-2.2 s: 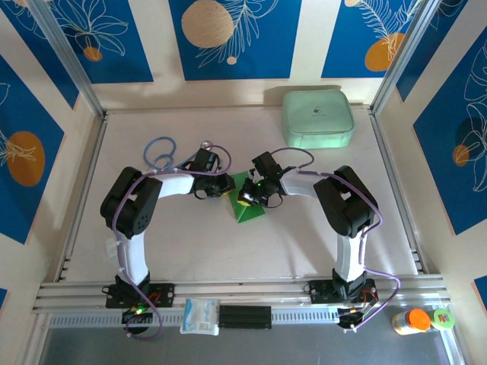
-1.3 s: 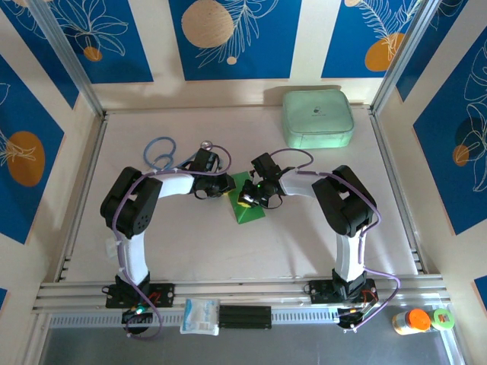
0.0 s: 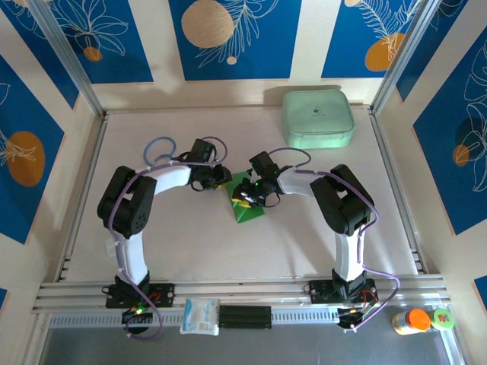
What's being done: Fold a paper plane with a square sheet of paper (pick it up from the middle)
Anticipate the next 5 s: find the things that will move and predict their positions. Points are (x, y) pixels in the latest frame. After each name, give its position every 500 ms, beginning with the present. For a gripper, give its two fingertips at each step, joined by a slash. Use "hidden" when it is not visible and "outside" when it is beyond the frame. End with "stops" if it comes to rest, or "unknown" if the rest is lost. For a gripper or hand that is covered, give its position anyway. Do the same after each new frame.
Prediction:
robot's left gripper: (226, 183)/(230, 180) (213, 179)/(218, 176) (231, 194)/(232, 194) (234, 203)/(234, 203) (234, 203)/(234, 203) (234, 203)/(234, 203) (235, 202)/(235, 202) (246, 207)/(246, 206) (245, 212)/(245, 212) (244, 214)/(245, 214) (243, 216)/(244, 216)
robot's right gripper: (235, 200)/(241, 203) (236, 200)/(241, 203) (241, 203)/(242, 203) (241, 203)/(241, 203) (242, 199)/(243, 199) (246, 199)/(247, 199) stops

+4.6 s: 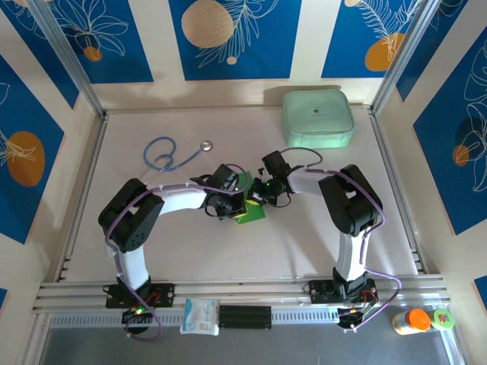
robot's left gripper: (244, 214)/(244, 214) (243, 216)/(244, 216) (241, 221)/(241, 221) (242, 211)/(242, 211) (241, 216)/(241, 216) (241, 216)/(241, 216) (241, 216)/(241, 216) (241, 217)/(241, 217) (240, 217)/(241, 217) (240, 218)/(241, 218) (240, 200)/(245, 198)
robot's right gripper: (249, 201)/(250, 201) (250, 201)/(250, 201) (250, 201)/(250, 201) (250, 201)/(250, 201) (250, 200)/(250, 201) (249, 197)/(249, 197) (247, 208)/(247, 208) (248, 208)/(248, 208) (251, 202)/(251, 202) (262, 187)/(262, 187) (261, 187)/(268, 192)

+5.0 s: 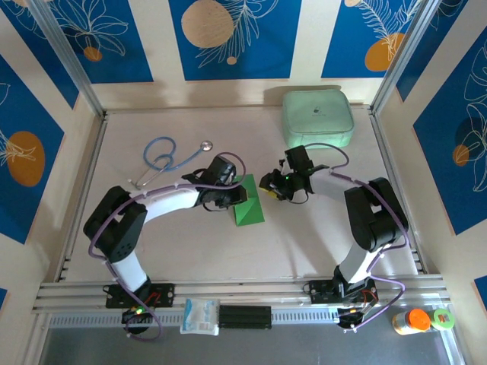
green folded paper: (246, 200) (246, 199) (246, 199) (246, 198) (246, 193) (245, 189) (242, 180) (238, 170) (238, 168) (233, 170) (225, 174)
robot's left gripper: (240, 199)/(244, 198) (237, 201)/(237, 201) (236, 201)/(236, 201) (236, 201)/(237, 201) (236, 202)/(237, 201) (220, 188)/(230, 181) (214, 193)/(228, 179) (231, 188)/(239, 176) (235, 180)/(238, 176) (234, 182)/(234, 181) (216, 181)/(216, 181)
robot's right gripper: (261, 187)/(268, 192) (254, 198)/(261, 202) (252, 200)/(257, 203) (247, 202)/(251, 205) (245, 206)/(248, 208) (245, 203)/(245, 203) (245, 179)/(246, 179) (240, 173)/(240, 173) (239, 171)/(240, 172) (246, 171)/(251, 178) (273, 167)/(284, 179)

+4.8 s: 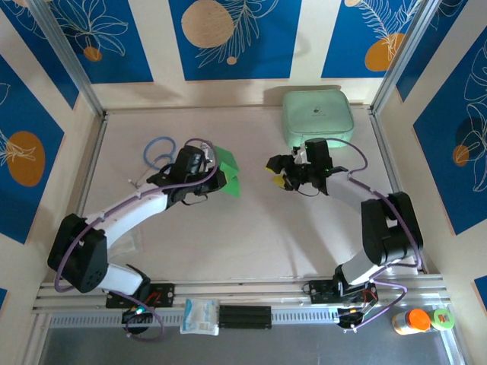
green folded paper: (224, 172) (225, 178) (226, 184) (226, 187) (226, 186) (229, 190) (237, 200) stops
robot's left gripper: (225, 180)/(226, 180) (210, 181)/(210, 181) (221, 190)/(224, 192) (228, 197)/(243, 199) (181, 192)/(205, 183) (176, 202)/(197, 188) (180, 202)/(200, 188) (196, 200)/(215, 187) (210, 208)/(227, 197) (217, 212)/(228, 206) (221, 214)/(227, 211)
robot's right gripper: (265, 168)/(273, 178) (282, 170)/(294, 182) (290, 171)/(302, 183) (291, 173)/(301, 184) (234, 186)/(247, 192) (215, 198)/(228, 201) (235, 218)/(247, 215) (235, 195)/(249, 197) (235, 199)/(248, 201) (239, 203)/(251, 206) (240, 203)/(252, 206)

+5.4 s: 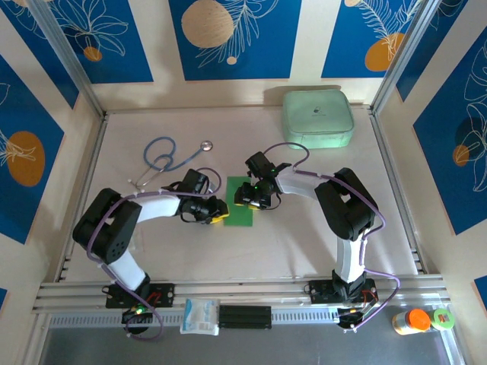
robot's left gripper: (223, 218)/(228, 215) (228, 213)/(233, 210) (230, 207)/(233, 205) (229, 204)/(231, 203) (231, 201)/(232, 200) (233, 194)/(233, 194) (233, 194)/(233, 193) (233, 194)/(233, 194) (233, 194)/(233, 194) (229, 196)/(232, 193) (219, 187)/(226, 182)
robot's right gripper: (240, 203)/(252, 206) (240, 203)/(252, 206) (241, 203)/(252, 205) (242, 203)/(252, 205) (242, 193)/(258, 195) (245, 201)/(261, 192) (235, 217)/(246, 201) (237, 214)/(249, 199) (237, 207)/(244, 198) (239, 206)/(241, 204) (238, 215)/(238, 215)

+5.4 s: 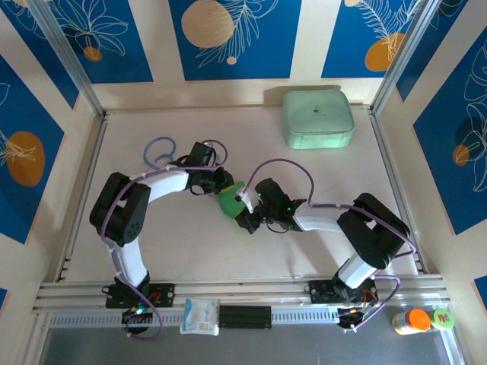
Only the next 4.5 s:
robot's left gripper: (230, 187)/(233, 185) (233, 194)/(233, 194) (234, 194)/(234, 194) (234, 195)/(235, 195) (235, 195)/(235, 195) (233, 191)/(235, 190) (230, 194)/(230, 194) stops

